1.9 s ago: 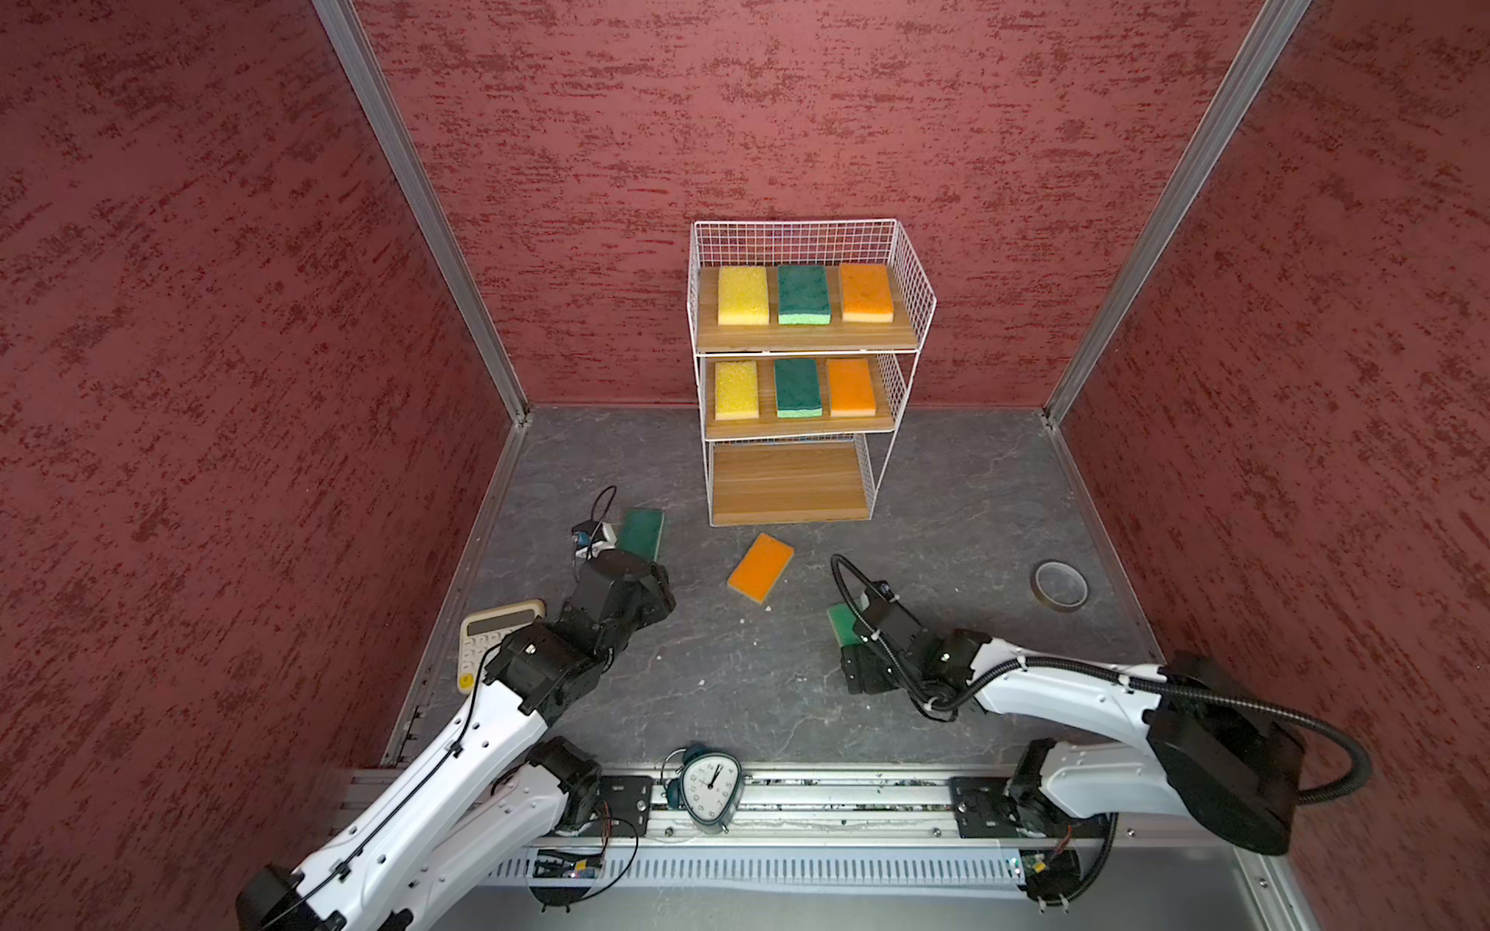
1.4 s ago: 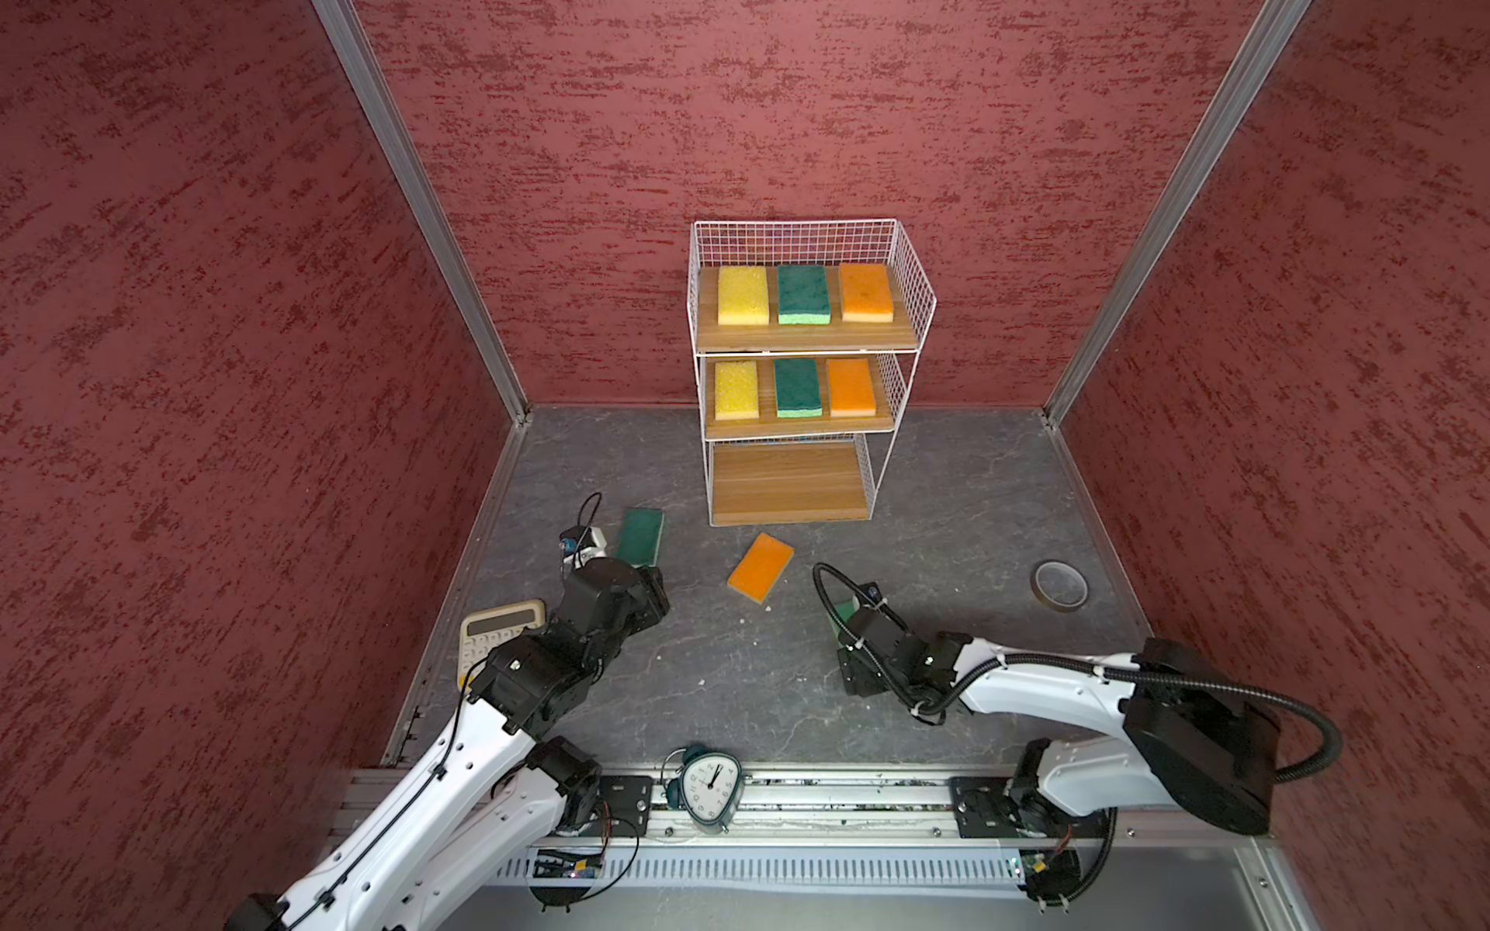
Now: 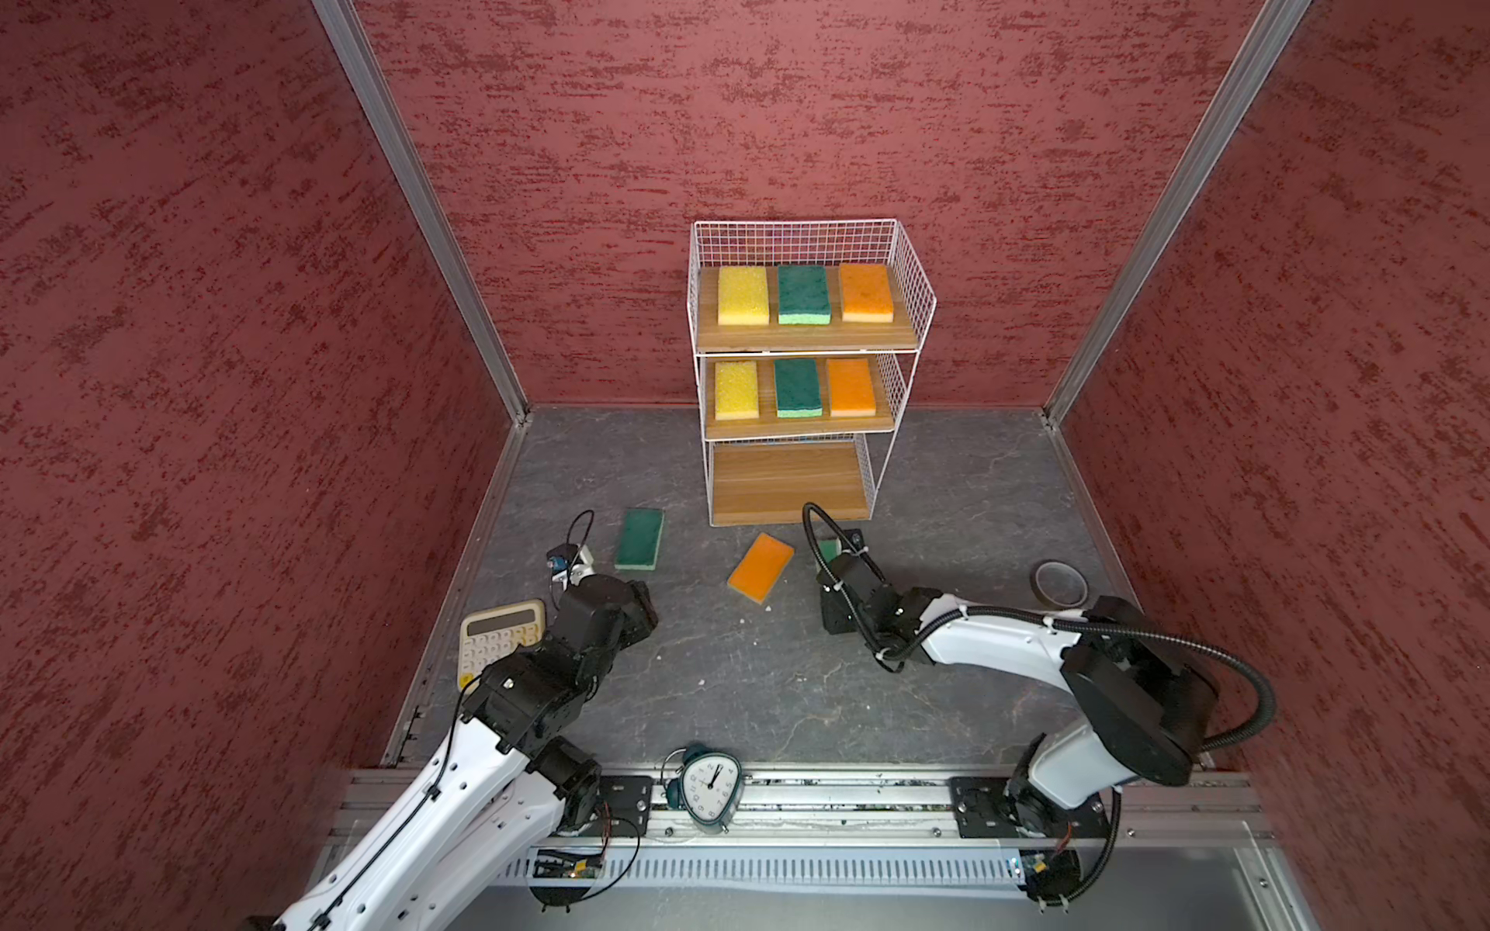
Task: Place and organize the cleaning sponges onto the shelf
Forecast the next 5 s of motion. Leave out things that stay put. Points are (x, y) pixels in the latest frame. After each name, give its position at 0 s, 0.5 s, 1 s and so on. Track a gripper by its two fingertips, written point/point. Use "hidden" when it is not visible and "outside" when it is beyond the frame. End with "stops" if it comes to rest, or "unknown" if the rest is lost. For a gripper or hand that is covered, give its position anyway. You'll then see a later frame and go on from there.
bright green sponge: (834, 559) (839, 532) (836, 511) (834, 494) (830, 485) stops
robot's right gripper: (827, 596)/(860, 592) (831, 570)/(863, 567) (826, 544)/(858, 542) (823, 520)/(854, 519) (823, 507)/(853, 505) (821, 495)/(851, 493) stops

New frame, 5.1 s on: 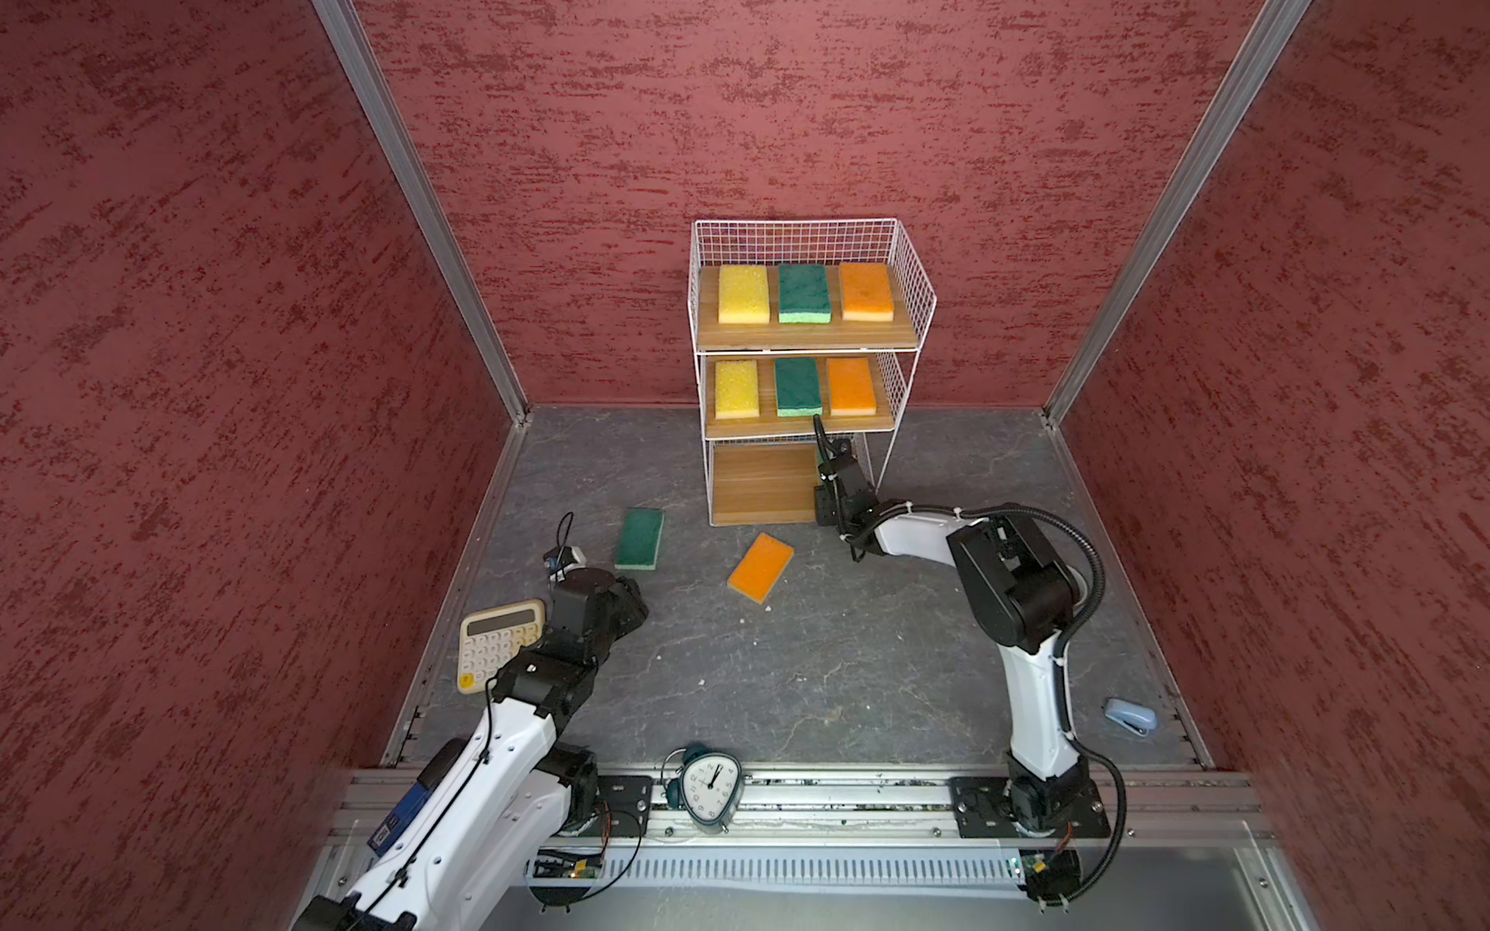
robot's left gripper: (603, 603)/(635, 584) (604, 602)/(635, 583) (603, 601)/(634, 583) (603, 603)/(634, 584) (602, 605)/(633, 585) (602, 607)/(633, 588) (601, 609)/(631, 589) (599, 610)/(630, 590) (600, 612)/(631, 592) (606, 614)/(637, 595) (640, 598)/(680, 587)

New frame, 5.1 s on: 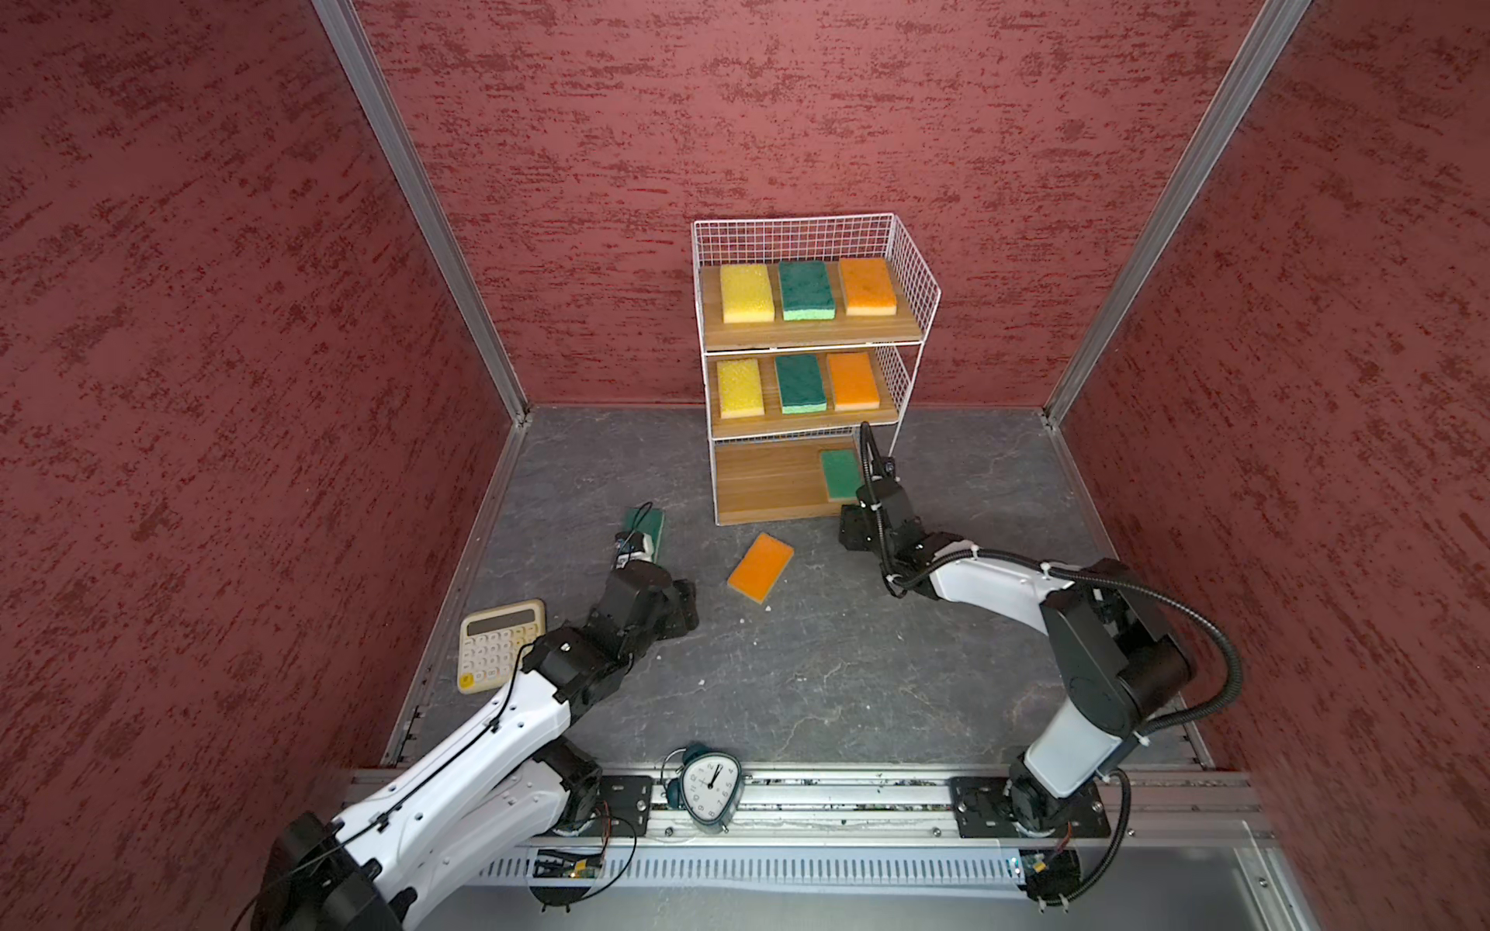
orange sponge: (761, 568) (761, 568) (761, 568) (761, 568) (761, 568) hidden hidden hidden hidden (778, 549) (782, 530)
robot's left gripper: (652, 596)/(694, 589) (705, 588)/(751, 595) (722, 578)/(773, 590) (726, 578)/(775, 593) (731, 575)/(777, 592) (740, 584)/(773, 598) (749, 584)/(770, 591) (755, 585)/(774, 590) (755, 582)/(789, 589) (762, 580)/(791, 589) (768, 575)/(794, 580)
robot's right gripper: (847, 512)/(882, 513) (877, 544)/(930, 547) (910, 548)/(967, 558) (912, 551)/(969, 562) (913, 552)/(969, 563) (914, 558)/(966, 568) (918, 555)/(970, 564) stops

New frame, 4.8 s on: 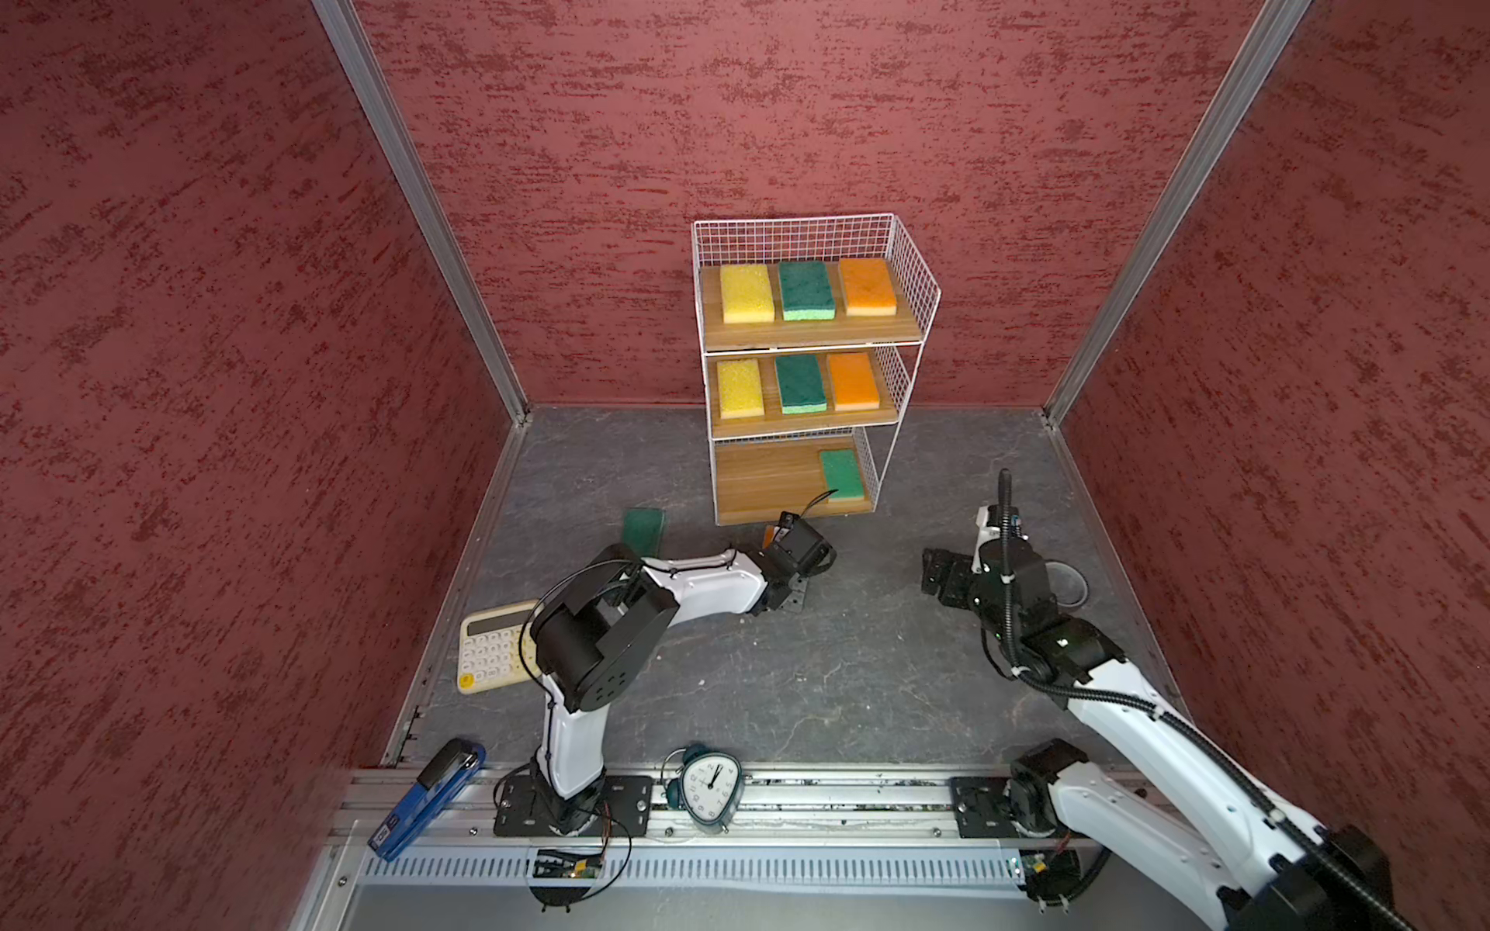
orange sponge: (778, 547) (789, 505) (789, 486) stops
robot's left gripper: (765, 581)/(791, 588) (780, 540)/(807, 542) (781, 511)/(808, 511) (786, 496)/(812, 494) (786, 496)/(812, 494) (785, 497)/(812, 495) (782, 496)/(812, 493) (780, 496)/(813, 492) (774, 497)/(821, 492) (766, 511)/(816, 508) (768, 523)/(823, 529)

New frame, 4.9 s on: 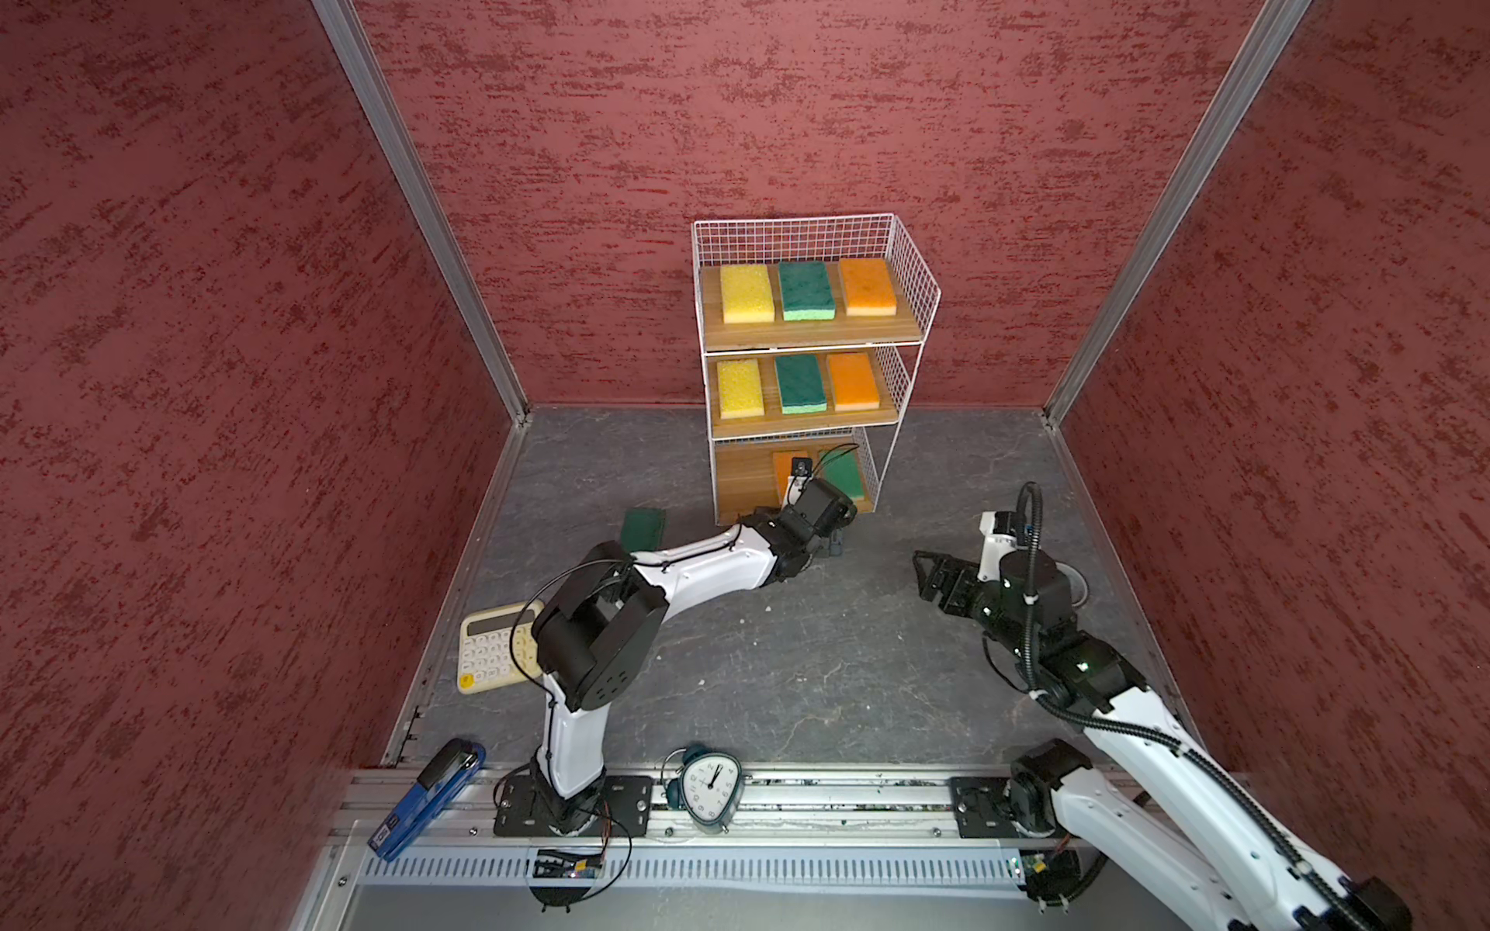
robot's left gripper: (774, 518)/(827, 522) (710, 563)/(768, 568) (632, 585)/(692, 575) (599, 596)/(655, 578) (616, 561)/(667, 543) (620, 556)/(669, 539) (648, 572)/(698, 558) (628, 556)/(679, 537) (620, 560)/(669, 540) (614, 557)/(660, 535) (624, 555)/(656, 539)
robot's right gripper: (916, 555)/(962, 566) (914, 560)/(961, 572) (909, 557)/(954, 573) (900, 546)/(944, 563) (892, 536)/(936, 553) (890, 537)/(935, 553) (890, 534)/(936, 549) stops

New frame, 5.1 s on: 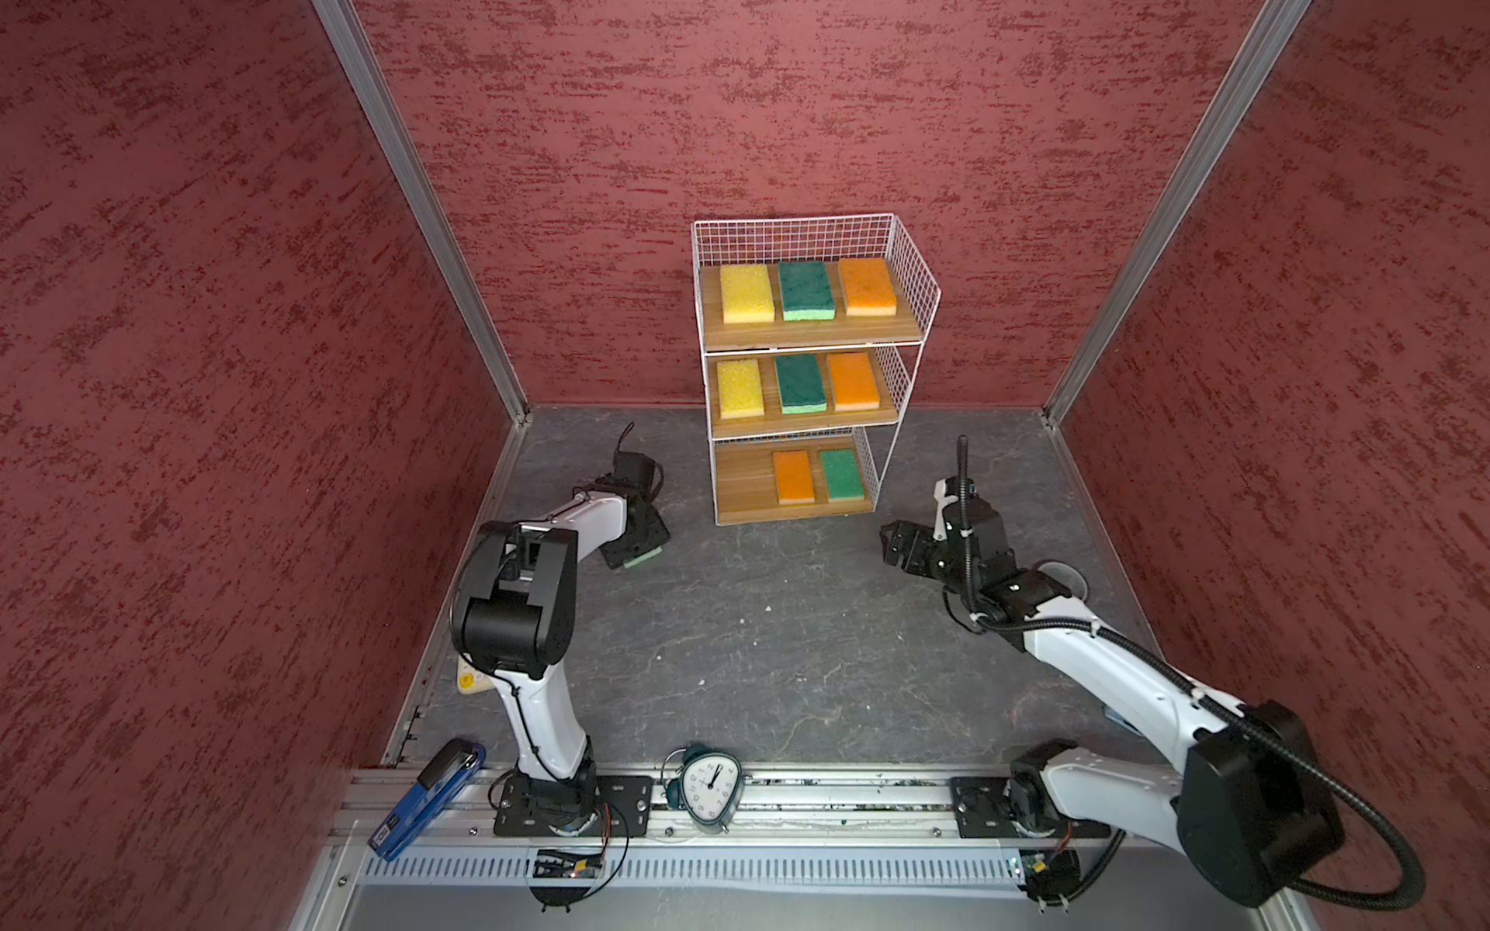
dark green sponge: (633, 535) (640, 554) hidden hidden hidden hidden hidden (747, 482) stops
robot's left gripper: (624, 555)/(656, 539) (629, 573)/(661, 557) (658, 596)/(687, 587) (705, 592)/(736, 590) (744, 544)/(774, 544) (743, 519)/(774, 518) (738, 510)/(767, 508) (735, 507)/(763, 505) (731, 501)/(760, 498) stops
robot's right gripper: (884, 529)/(932, 541) (892, 525)/(940, 537) (907, 534)/(955, 546) (919, 544)/(968, 556) (925, 548)/(974, 559) (924, 549)/(974, 559) (919, 549)/(969, 558) (913, 545)/(963, 554) stops

